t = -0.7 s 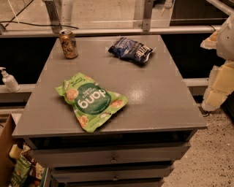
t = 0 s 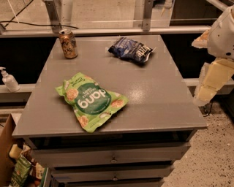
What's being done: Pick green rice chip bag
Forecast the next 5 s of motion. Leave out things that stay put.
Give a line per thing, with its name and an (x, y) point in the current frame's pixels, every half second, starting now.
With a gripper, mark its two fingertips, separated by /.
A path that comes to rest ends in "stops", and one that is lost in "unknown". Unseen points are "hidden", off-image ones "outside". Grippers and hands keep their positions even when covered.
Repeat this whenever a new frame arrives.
green rice chip bag: (91, 102) (91, 102) (91, 102) (91, 102) (91, 102) (91, 102) (91, 102) (90, 100) (88, 97) (88, 93) (91, 87)
robot gripper: (198, 103)/(193, 44) (166, 106)/(163, 54) (141, 113)/(140, 64) (122, 120)/(124, 72) (113, 123)/(115, 75) (108, 124)/(110, 76) (100, 121)/(103, 77) (94, 116)/(98, 78) (92, 112)/(96, 83) (91, 106)/(94, 84) (94, 95)/(96, 80)

